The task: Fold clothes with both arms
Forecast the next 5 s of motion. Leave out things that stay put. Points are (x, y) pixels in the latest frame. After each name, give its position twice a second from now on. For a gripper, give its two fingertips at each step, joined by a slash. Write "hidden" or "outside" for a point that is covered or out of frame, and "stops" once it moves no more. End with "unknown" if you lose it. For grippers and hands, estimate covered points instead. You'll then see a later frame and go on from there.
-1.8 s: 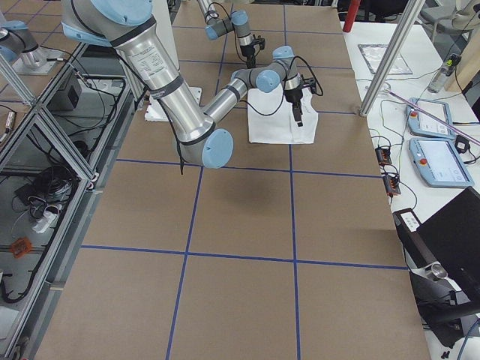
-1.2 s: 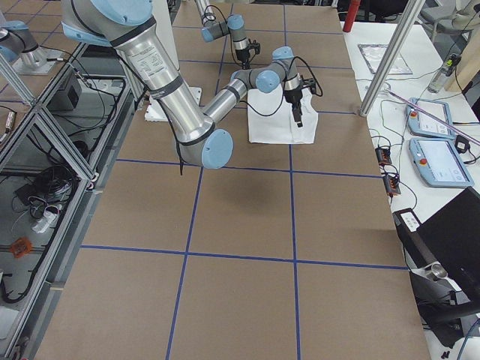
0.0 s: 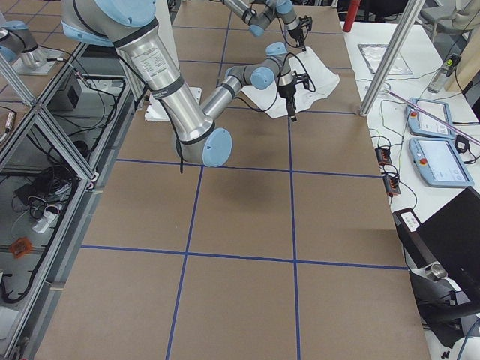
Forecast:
white shirt: (292, 83) (302, 83) (306, 83) (305, 84) (305, 84) (305, 84) (305, 84) (305, 84) (302, 86) (299, 90) (292, 98)
robot's left gripper: (302, 51)/(302, 52) (327, 53)/(327, 54) (323, 46)/(322, 52) (317, 38)/(314, 48) stops
robot's right gripper: (295, 111)/(295, 122) (288, 103)/(287, 114) (290, 91)/(287, 102) (300, 89)/(296, 100) (305, 95)/(302, 104) (303, 97)/(301, 106) (302, 99)/(300, 107) (302, 102)/(301, 106) (301, 100)/(301, 100) (287, 106)/(287, 107) (270, 119)/(269, 120)

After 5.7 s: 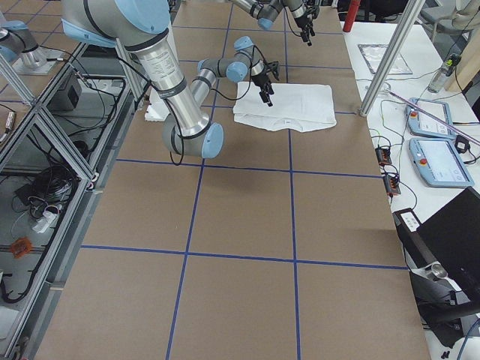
robot's right gripper: (273, 96)/(271, 106) (264, 98)/(263, 106) (255, 104)/(254, 111) (251, 107)/(250, 113) (248, 113)/(248, 118) (240, 128)/(242, 132) (246, 108)/(248, 116) (250, 98)/(253, 105) (246, 105)/(249, 108) (246, 108)/(247, 109) (247, 110)/(247, 110)

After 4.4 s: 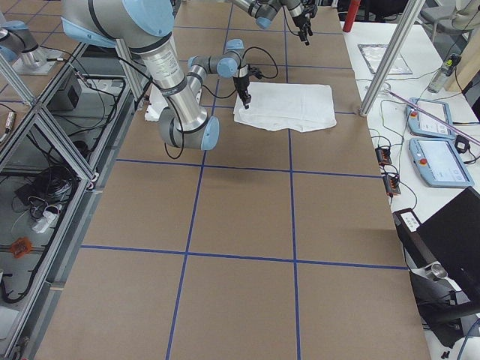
robot's left gripper: (311, 37)/(308, 46) (311, 37)/(307, 46) (311, 37)/(307, 46) (310, 37)/(306, 46) (292, 38)/(289, 43) (261, 53)/(260, 57) (240, 75)/(240, 82) (238, 81)/(238, 88) (240, 82)/(240, 88) stops
robot's right gripper: (246, 108)/(247, 110) (247, 109)/(247, 109) (241, 120)/(241, 120) (239, 115)/(241, 120) (243, 96)/(246, 108) (243, 100)/(244, 114) stops

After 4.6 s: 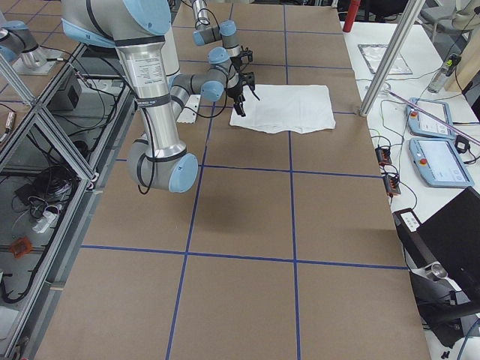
robot's right gripper: (244, 102)/(244, 116) (244, 103)/(244, 117) (244, 103)/(244, 117) (244, 105)/(243, 119) (237, 109)/(230, 120) (237, 112)/(228, 122) (242, 114)/(232, 124) (243, 116)/(233, 126) stops

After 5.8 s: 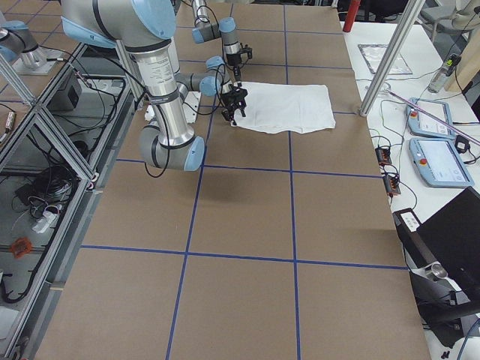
white shirt: (283, 108) (283, 107) (284, 106) (270, 102) (255, 98) (260, 99) (265, 101) (269, 101) stops
robot's left gripper: (240, 87)/(240, 88) (240, 87)/(240, 88) (240, 86)/(240, 87) (233, 70)/(233, 71) (226, 54)/(226, 54) (250, 58)/(250, 58) (275, 66)/(275, 67) (286, 77)/(286, 78) (291, 68)/(291, 74) (292, 56)/(289, 65) (292, 55)/(290, 63)
robot's right gripper: (244, 118)/(236, 125) (244, 118)/(239, 124) (245, 118)/(244, 119) (235, 102)/(234, 103) (226, 91)/(225, 92) (246, 91)/(245, 92) (267, 96)/(267, 97) (278, 102)/(277, 103) (284, 95)/(277, 103) (272, 95)/(265, 105) (274, 103)/(269, 111)

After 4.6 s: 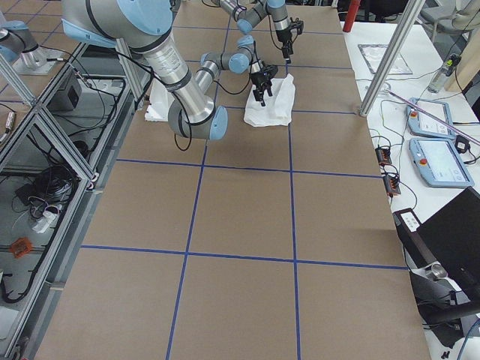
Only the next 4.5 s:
robot's left gripper: (292, 56)/(289, 64) (292, 54)/(290, 63) (292, 52)/(289, 60) (288, 56)/(287, 64) (290, 70)/(290, 79) (304, 77)/(306, 87) (316, 59)/(317, 70) (303, 37)/(300, 46) (290, 5)/(284, 13) outside
robot's right gripper: (271, 97)/(264, 106) (276, 104)/(271, 112) (304, 113)/(299, 122) (315, 104)/(312, 113) (308, 105)/(307, 115) (304, 110)/(303, 120) (304, 110)/(304, 121) (304, 120)/(307, 133) (295, 153)/(304, 170) (261, 214)/(268, 237)

